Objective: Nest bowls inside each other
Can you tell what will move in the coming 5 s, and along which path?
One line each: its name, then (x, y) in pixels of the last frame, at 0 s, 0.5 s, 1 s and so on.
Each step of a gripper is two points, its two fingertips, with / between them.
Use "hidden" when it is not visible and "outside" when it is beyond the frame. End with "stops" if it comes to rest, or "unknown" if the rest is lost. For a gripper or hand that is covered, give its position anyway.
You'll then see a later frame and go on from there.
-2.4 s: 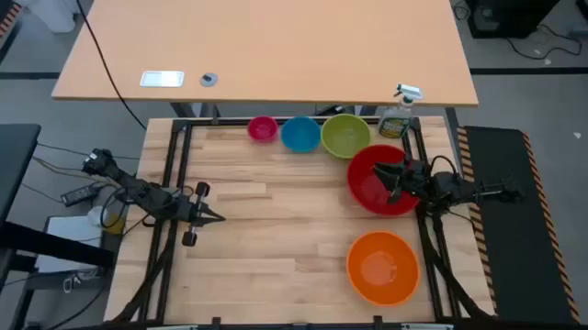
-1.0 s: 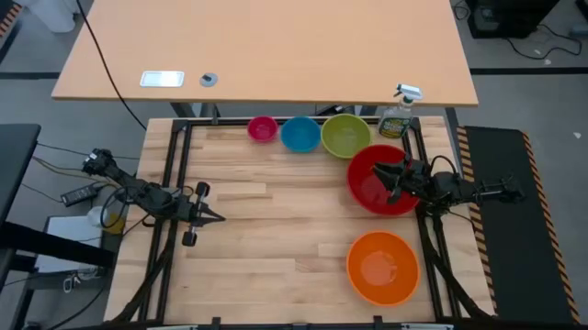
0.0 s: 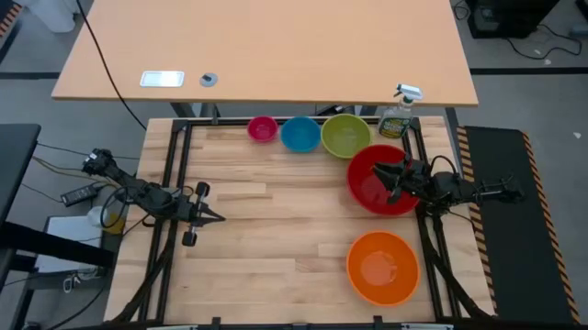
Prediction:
orange bowl: (383, 268) (383, 268) (383, 268) (383, 268) (383, 268) (383, 268) (383, 268) (383, 268) (383, 271) (374, 270) (372, 236)
robot's left gripper: (224, 220)/(224, 220) (221, 213)/(221, 213) (219, 209)/(219, 209) (219, 205)/(219, 205) (213, 180)/(213, 187) (205, 169)/(206, 182) (201, 166)/(202, 178) stops
robot's right gripper: (373, 168)/(374, 163) (373, 168)/(374, 163) (374, 165)/(376, 161) (365, 178)/(366, 174) (357, 203)/(359, 198) (389, 232)/(398, 219) (403, 246)/(412, 236) (402, 250)/(410, 242) (405, 252)/(405, 252) (396, 250)/(396, 250) (383, 221)/(383, 220)

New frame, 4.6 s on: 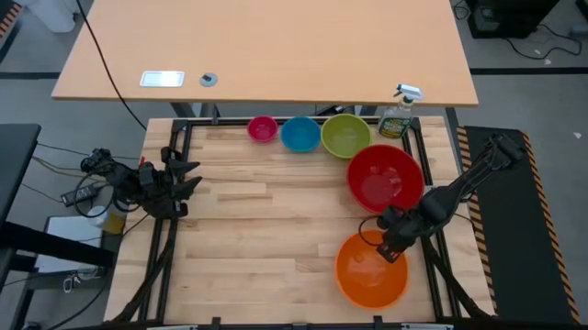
red bowl: (385, 180) (385, 180) (385, 180) (384, 180) (382, 188) (376, 201) stops
orange bowl: (371, 270) (373, 228) (375, 186) (381, 178) (382, 186) (374, 198) stops
robot's right gripper: (392, 249)/(392, 249) (388, 206)/(388, 205) (402, 172)/(402, 172) (408, 168)/(409, 167) (410, 181)/(410, 180) (396, 186)/(398, 185) (396, 194)/(408, 185) (371, 174)/(383, 165) (362, 154)/(373, 148) (361, 143)/(373, 140) (366, 145)/(374, 143)

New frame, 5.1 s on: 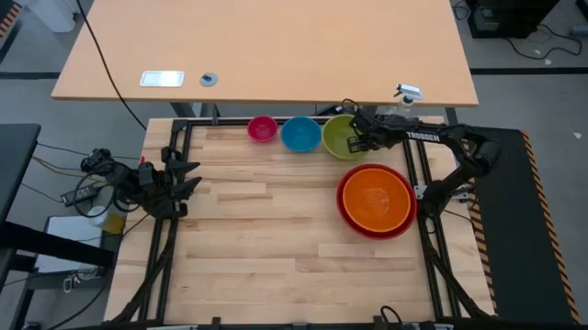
green bowl: (346, 137) (342, 140) (349, 154) (358, 169) (366, 188) (374, 204) stops
robot's right gripper: (366, 145)/(372, 144) (365, 139)/(366, 138) (368, 130)/(368, 129) (376, 155)/(377, 154) (391, 174)/(391, 174) (373, 188)/(378, 182) (380, 176)/(389, 165) (332, 154)/(342, 146) (301, 153)/(305, 141) (305, 157)/(307, 145) (310, 156)/(311, 155)

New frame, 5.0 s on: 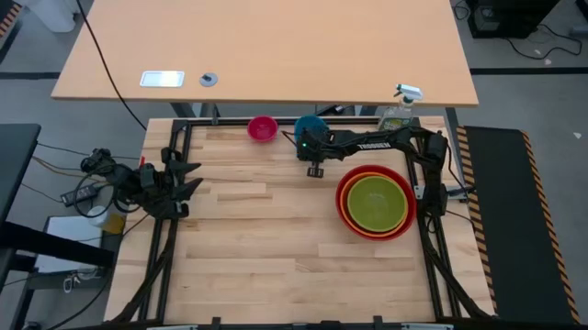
blue bowl: (311, 134) (321, 142) (335, 153) (368, 176) (378, 200) (372, 206) stops
robot's left gripper: (200, 165)/(202, 178) (200, 165)/(202, 178) (200, 165)/(202, 178) (200, 165)/(202, 178) (200, 165)/(202, 178) (200, 165)/(202, 178) (200, 165)/(202, 178) (200, 165)/(202, 178) (200, 165)/(202, 178) (211, 161)/(215, 171) (243, 151)/(248, 158)
robot's right gripper: (311, 156)/(311, 156) (316, 166)/(316, 165) (332, 174)/(333, 174) (366, 202)/(366, 201) (374, 224)/(375, 223) (376, 226)/(381, 217) (397, 206)/(404, 199) (399, 205)/(406, 199) (381, 190)/(388, 184) (355, 168)/(361, 162) (338, 154)/(343, 148)

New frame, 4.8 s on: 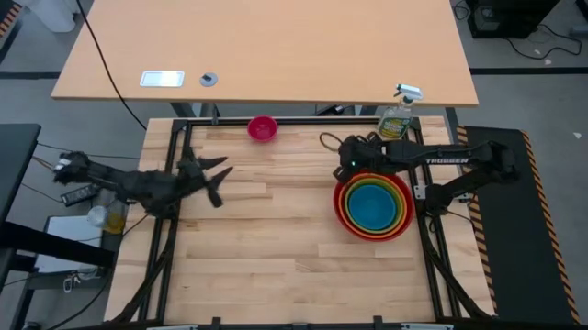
small pink bowl: (263, 129) (263, 129) (263, 129) (263, 129) (265, 129) (286, 143) (330, 174) (358, 191) (367, 199) (369, 204) (367, 210)
robot's left gripper: (229, 158)/(234, 166) (256, 144)/(259, 152) (264, 135)/(266, 143) (262, 135)/(263, 144) (260, 138)/(260, 139) (285, 163)/(285, 163) (327, 189)/(327, 189) (356, 208)/(356, 208) (365, 213)/(365, 214) (362, 215)/(362, 216) (371, 210)/(365, 221)
robot's right gripper: (342, 159)/(348, 152) (331, 154)/(336, 147) (317, 162)/(322, 155) (317, 164)/(322, 156) (319, 167)/(323, 159) (338, 165)/(343, 158) (364, 149)/(370, 144) (369, 148)/(375, 142) stops

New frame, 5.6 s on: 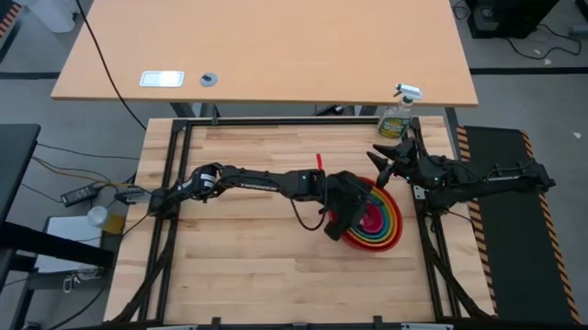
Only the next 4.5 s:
robot's left gripper: (371, 216)/(365, 226) (367, 216)/(362, 225) (361, 207)/(356, 216) (341, 204)/(337, 210) (312, 190)/(310, 198) (268, 187)/(268, 195) (234, 178)/(235, 184) (228, 177)/(229, 183) (228, 186)/(229, 192) (229, 190)/(229, 197)
robot's right gripper: (368, 152)/(373, 146) (373, 146)/(379, 141) (378, 147)/(384, 142) (369, 167)/(373, 160) (362, 175)/(365, 167) (358, 175)/(361, 168) (360, 169)/(363, 160) (370, 171)/(372, 164) (370, 176)/(371, 169) (371, 169)/(374, 163)

